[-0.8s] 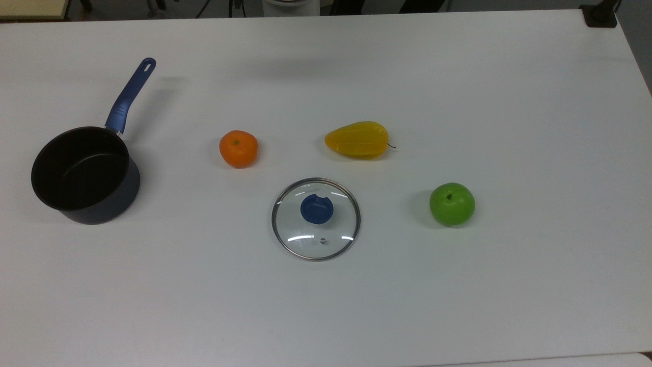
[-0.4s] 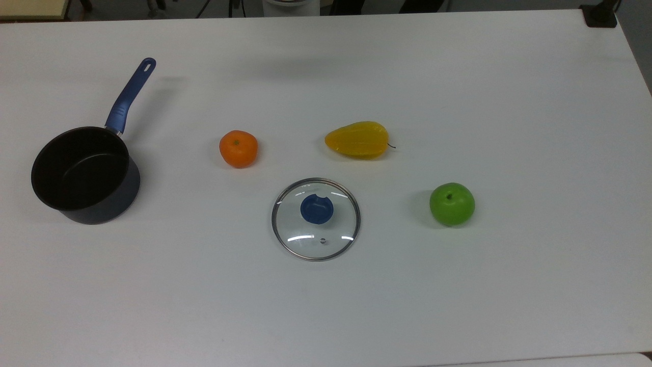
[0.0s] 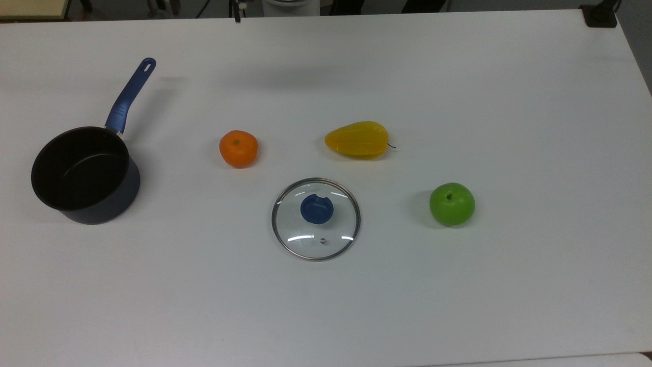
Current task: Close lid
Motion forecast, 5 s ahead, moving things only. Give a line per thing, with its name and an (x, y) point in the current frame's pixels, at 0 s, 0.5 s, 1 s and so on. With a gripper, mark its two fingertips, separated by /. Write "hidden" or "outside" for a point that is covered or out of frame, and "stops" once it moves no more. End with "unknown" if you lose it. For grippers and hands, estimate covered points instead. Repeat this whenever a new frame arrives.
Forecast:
glass lid with blue knob: (316, 218) (316, 218) (316, 218) (316, 218) (315, 218) (315, 219) (293, 207) (228, 182) (119, 162) (79, 168) (79, 167)
gripper: (180, 14)/(237, 21) (250, 93)/(303, 100) (292, 169)/(340, 178) (294, 195)/(339, 204) (296, 204)/(338, 214) (300, 209)/(332, 216) (291, 203)/(323, 211) (206, 166)/(240, 181) (91, 144)/(122, 162) (53, 150)/(82, 167) (51, 149)/(79, 167)

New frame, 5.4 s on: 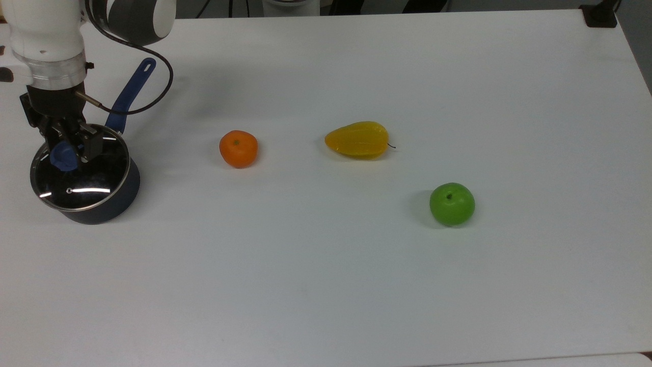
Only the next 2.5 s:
gripper: (54, 150)/(82, 167) (54, 149)/(81, 166) (54, 147)/(81, 165) (47, 141)/(86, 165) (48, 140)/(92, 164) (142, 79)/(196, 97)

